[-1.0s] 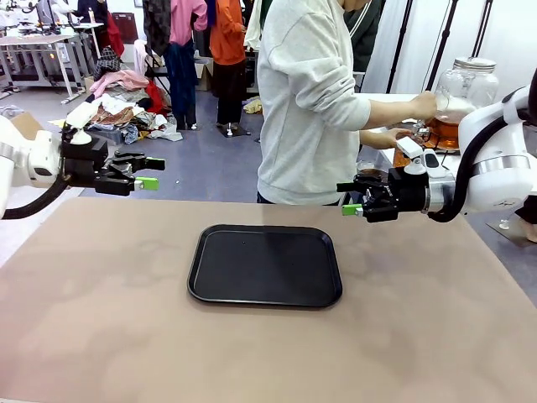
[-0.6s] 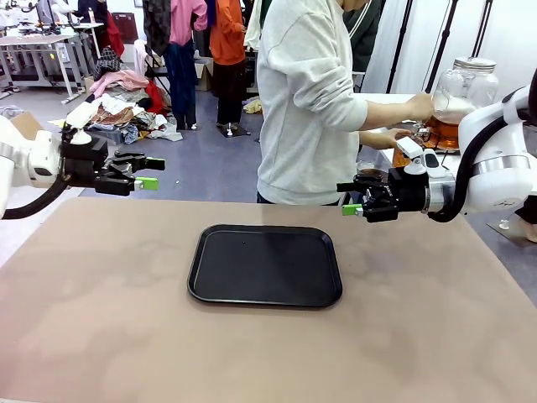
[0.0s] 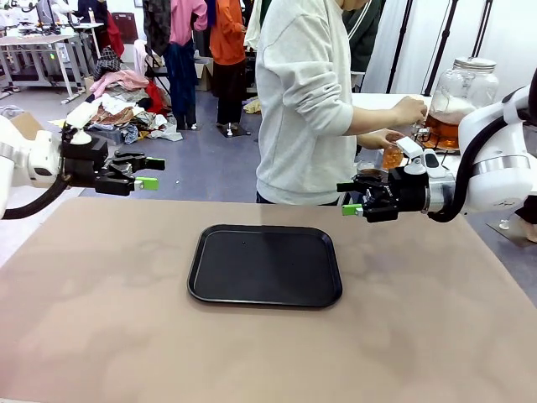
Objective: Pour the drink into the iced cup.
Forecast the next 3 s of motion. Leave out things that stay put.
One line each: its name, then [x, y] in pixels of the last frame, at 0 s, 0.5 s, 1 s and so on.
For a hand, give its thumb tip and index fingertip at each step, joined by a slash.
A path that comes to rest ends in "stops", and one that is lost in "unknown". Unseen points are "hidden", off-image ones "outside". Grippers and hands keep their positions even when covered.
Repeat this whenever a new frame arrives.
glass cup of amber drink: [392, 154] [401, 142] [410, 131] [417, 122] stops
hand on the left: [420, 117]/[425, 115] [397, 130]/[401, 132] [374, 144]/[377, 148] [356, 154]/[357, 161] [354, 154]/[355, 161] [356, 148]/[355, 154] [347, 145]/[346, 152]
hand on the right: [392, 145]/[405, 137] [402, 134]/[412, 126] [412, 122]/[418, 115] [416, 113]/[419, 107] [394, 113]/[397, 108] [370, 142]/[377, 143] [367, 156]/[374, 158]

